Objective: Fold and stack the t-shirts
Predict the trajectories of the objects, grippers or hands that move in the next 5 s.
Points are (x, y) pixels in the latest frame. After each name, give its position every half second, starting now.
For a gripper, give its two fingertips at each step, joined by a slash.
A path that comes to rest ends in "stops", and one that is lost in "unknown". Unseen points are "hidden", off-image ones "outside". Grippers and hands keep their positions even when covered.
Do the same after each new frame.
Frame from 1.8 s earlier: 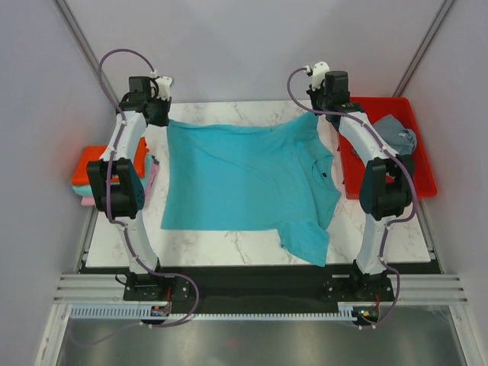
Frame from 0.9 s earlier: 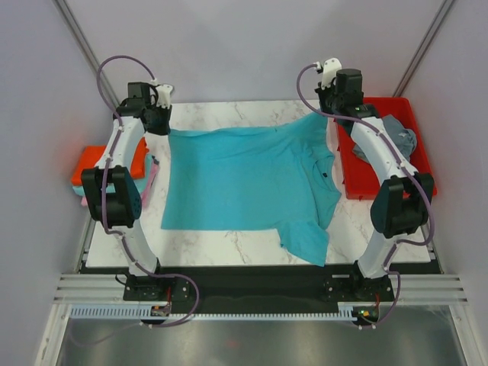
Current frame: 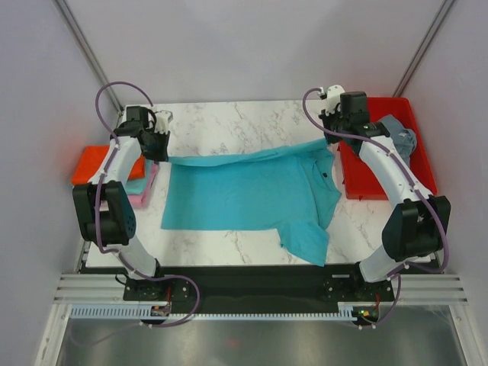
robot's left gripper: (167, 159)/(167, 159) (169, 172)/(169, 172) (169, 174)/(169, 174) (157, 161)/(171, 163) (161, 161)/(174, 161) (169, 161)/(180, 160) stops
robot's right gripper: (326, 134)/(326, 134) (322, 156)/(322, 156) (318, 163)/(319, 163) (310, 161)/(319, 157) (302, 155)/(309, 153) (294, 157)/(300, 155) (294, 166)/(300, 164) (294, 170)/(294, 170) (286, 176)/(286, 176) (284, 185)/(290, 182) (302, 157)/(309, 156)

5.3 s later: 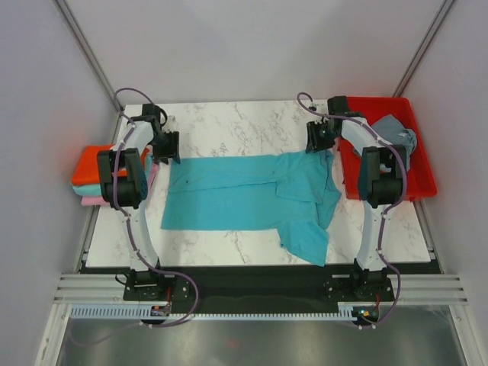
teal t-shirt: (254, 197) (253, 197) (252, 187) (249, 176) (246, 172) stops
robot's left gripper: (169, 163)/(180, 163) (175, 160)/(175, 160) (175, 152)/(175, 152) (172, 143)/(172, 143) (168, 132)/(183, 133) (177, 133)/(196, 135) (199, 180)/(215, 183) (195, 174)/(212, 177) (191, 168)/(210, 173) (178, 177)/(196, 182) (165, 184)/(184, 188)
robot's right gripper: (306, 152)/(313, 151) (309, 156)/(316, 155) (311, 149)/(318, 148) (303, 139)/(311, 137) (302, 136)/(312, 133) (311, 132)/(323, 128) (311, 173)/(320, 173) (315, 167)/(326, 166) (323, 162)/(334, 159) (323, 196)/(330, 187) (321, 236)/(321, 224)

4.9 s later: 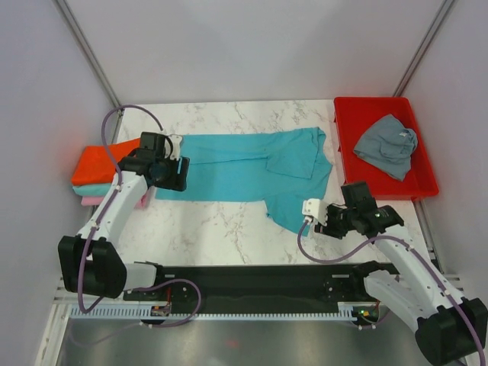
robot's left gripper: (166, 183)/(185, 187) (161, 184)/(180, 187) (161, 183)/(180, 185) (161, 181)/(181, 183) (161, 181)/(180, 183) (156, 193)/(171, 191) (157, 193)/(172, 191) (159, 195)/(174, 193) (149, 194)/(160, 196) (152, 195)/(163, 197) (156, 198)/(165, 199)
robot's right gripper: (320, 232)/(322, 220) (307, 234)/(306, 222) (302, 238)/(301, 227) (304, 239)/(302, 229) (303, 230)/(303, 230) (299, 218)/(299, 218) (300, 216)/(300, 216) (300, 214)/(300, 214) (303, 214)/(303, 214) stops

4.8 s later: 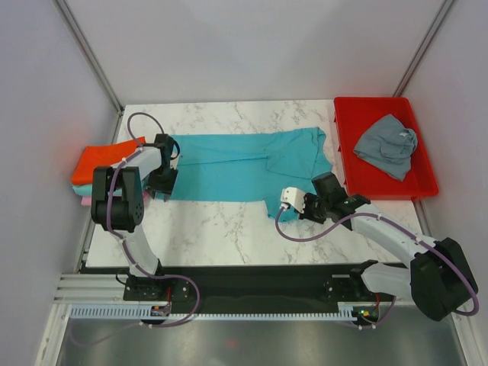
teal t-shirt: (247, 170) (247, 170) (248, 169) (248, 167) (247, 161) (247, 157) (248, 154) stops
robot's left gripper: (155, 198)/(165, 200) (158, 198)/(164, 199) (160, 197)/(160, 197) (160, 187)/(160, 187) (165, 172)/(165, 172) (166, 161)/(166, 161) (168, 151)/(168, 151) (168, 150)/(168, 150) (167, 147)/(167, 147) (168, 138)/(190, 145) (191, 162)/(210, 168)
robot's right gripper: (305, 214)/(305, 214) (305, 215)/(305, 215) (309, 210)/(309, 210) (312, 183)/(312, 183) (312, 151)/(312, 151) (309, 133)/(309, 133) (303, 118)/(303, 118) (303, 119)/(303, 119) (304, 117)/(304, 117) (301, 116)/(313, 107) (278, 137)/(288, 133)

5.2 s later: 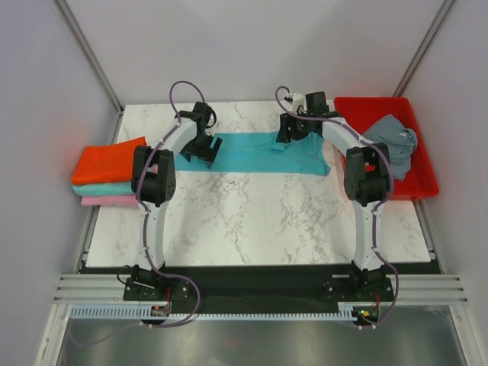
robot's left gripper: (191, 161)/(210, 167) (191, 161)/(210, 167) (191, 162)/(210, 168) (189, 163)/(210, 169) (187, 137)/(210, 143) (174, 152)/(195, 155) (176, 162)/(196, 165) (181, 180)/(202, 184) (180, 183)/(201, 191) (175, 172)/(196, 180) (164, 174)/(185, 180)
robot's right gripper: (277, 141)/(287, 138) (278, 150)/(287, 147) (281, 141)/(281, 141) (263, 134)/(270, 131) (292, 108)/(302, 106) (294, 138)/(303, 139) (294, 142)/(306, 144) (285, 126)/(298, 128) (281, 119)/(296, 121) (290, 117)/(304, 122) (287, 135)/(301, 142)

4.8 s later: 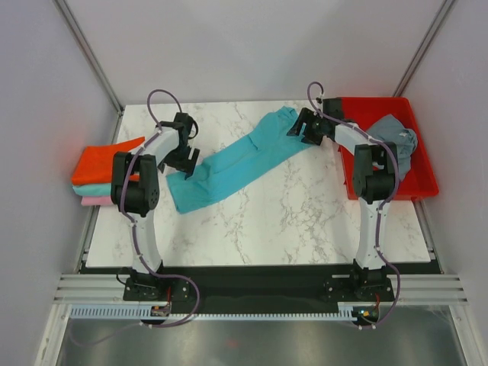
teal t-shirt: (244, 159) (238, 157) (237, 160) (237, 162) (237, 162) (237, 164) (243, 168) (251, 172) (257, 172) stops
robot's left gripper: (164, 172)/(186, 178) (160, 180)/(181, 186) (162, 188)/(183, 197) (193, 171)/(212, 184) (197, 190)/(215, 204) (200, 199)/(215, 214) (225, 201)/(237, 220) (251, 205)/(262, 225) (264, 204)/(275, 224) (268, 181)/(282, 203) (203, 153)/(225, 160)
robot's right gripper: (288, 135)/(302, 142) (284, 124)/(298, 130) (275, 119)/(289, 123) (289, 100)/(304, 106) (283, 124)/(296, 132) (277, 121)/(287, 126) (274, 117)/(285, 123) (274, 113)/(285, 119) (280, 111)/(292, 117) (308, 97)/(322, 105) (308, 161)/(321, 170)

